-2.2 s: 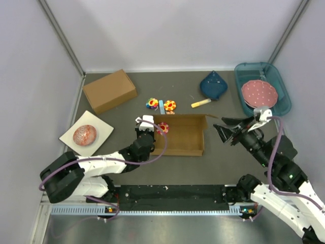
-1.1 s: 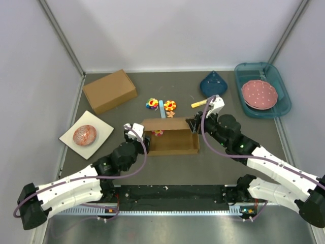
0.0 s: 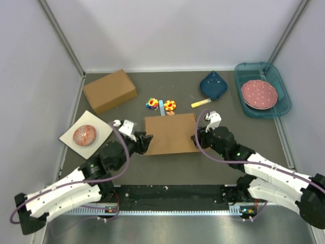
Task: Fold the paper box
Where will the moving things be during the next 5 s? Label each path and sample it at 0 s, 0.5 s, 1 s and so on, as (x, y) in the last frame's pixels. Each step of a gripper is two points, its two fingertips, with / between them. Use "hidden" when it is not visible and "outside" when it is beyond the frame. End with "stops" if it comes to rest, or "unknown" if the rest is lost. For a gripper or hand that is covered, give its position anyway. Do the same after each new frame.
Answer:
brown cardboard box: (171, 134) (172, 136) (173, 137) (174, 138) (175, 138) (175, 137) (174, 134) (174, 136) (175, 136) (178, 138) (179, 142)
robot's left gripper: (146, 132)/(152, 135) (145, 144)/(152, 146) (138, 133)/(147, 133) (151, 142)/(155, 142) (142, 137)/(152, 136) (136, 138)/(150, 136) (149, 134)/(150, 134) (146, 137)/(155, 137) (148, 135)/(149, 135) (148, 137)/(155, 136) (151, 141)/(156, 140)
robot's right gripper: (192, 136)/(199, 134) (193, 142)/(200, 140) (191, 131)/(198, 130) (189, 141)/(192, 141) (192, 137)/(200, 137) (196, 136)/(207, 137) (195, 132)/(198, 132) (192, 137)/(199, 137) (194, 138)/(198, 139) (195, 137)/(204, 138) (197, 147)/(205, 147)

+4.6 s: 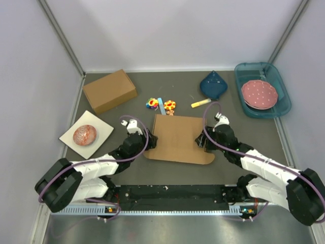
robot's left gripper: (147, 139)/(157, 137) (153, 141)/(155, 141) (151, 137)/(152, 137) (146, 138)/(153, 137) (144, 133)/(155, 132) (150, 134)/(158, 133) (144, 133)/(155, 132) (137, 136)/(139, 135) (143, 137)/(144, 137) (148, 138)/(148, 138) (147, 134)/(147, 134)
robot's right gripper: (196, 140)/(205, 141) (198, 146)/(204, 147) (195, 134)/(201, 134) (199, 130)/(209, 131) (200, 128)/(210, 128) (197, 134)/(204, 134) (199, 137)/(208, 137) (213, 131)/(215, 132) (206, 134)/(207, 135) (204, 136)/(204, 136) (206, 133)/(206, 133)

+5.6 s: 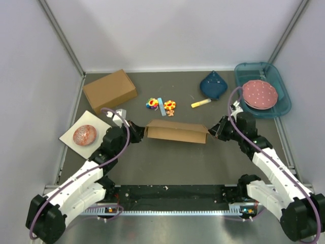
robot's left gripper: (147, 128)/(147, 128) (149, 125)/(149, 125) (147, 129)/(148, 129) (144, 130)/(147, 130) (131, 131)/(139, 129) (123, 130)/(132, 128) (118, 129)/(127, 126) (117, 127)/(127, 124) (118, 119)/(128, 117) (134, 113)/(145, 115) (139, 117)/(145, 119)
robot's right gripper: (207, 131)/(207, 131) (208, 130)/(210, 131) (208, 128)/(210, 129) (207, 126)/(212, 128) (220, 120)/(229, 123) (217, 113)/(225, 113) (210, 113)/(217, 111) (211, 114)/(214, 113) (209, 116)/(210, 116) stops

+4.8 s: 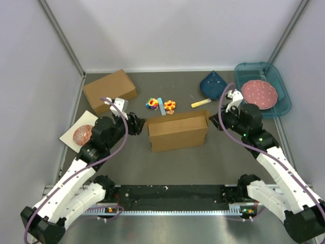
robot's left gripper: (136, 116)/(145, 118) (139, 121)/(147, 123) (144, 125)/(144, 125) (144, 123)/(144, 123) (144, 123)/(144, 123) (143, 122)/(143, 122) (146, 121)/(146, 121) (144, 120)/(144, 120) stops
robot's right gripper: (209, 117)/(209, 117) (209, 117)/(209, 117) (209, 117)/(209, 117) (206, 117)/(206, 117) (206, 117)/(206, 117) (208, 119)/(208, 119) (209, 119)/(209, 119) (204, 122)/(204, 122) stops

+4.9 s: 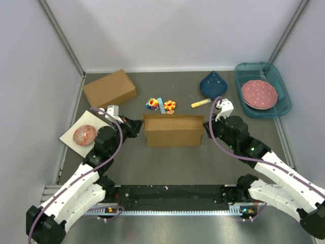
robot's left gripper: (143, 120)/(143, 120) (143, 121)/(143, 121) (141, 123)/(141, 123) (138, 122)/(138, 122) (139, 121)/(139, 121) (141, 121)/(141, 121) (142, 121)/(142, 121) (142, 121)/(142, 121) (143, 121)/(143, 121) (141, 124)/(143, 124) (136, 122)/(141, 122)
robot's right gripper: (203, 123)/(203, 123) (203, 124)/(203, 124) (202, 126)/(206, 125) (201, 120)/(208, 117) (201, 117)/(210, 114) (202, 116)/(211, 113) (201, 118)/(207, 116) (202, 118)/(202, 118) (203, 121)/(203, 121) stops

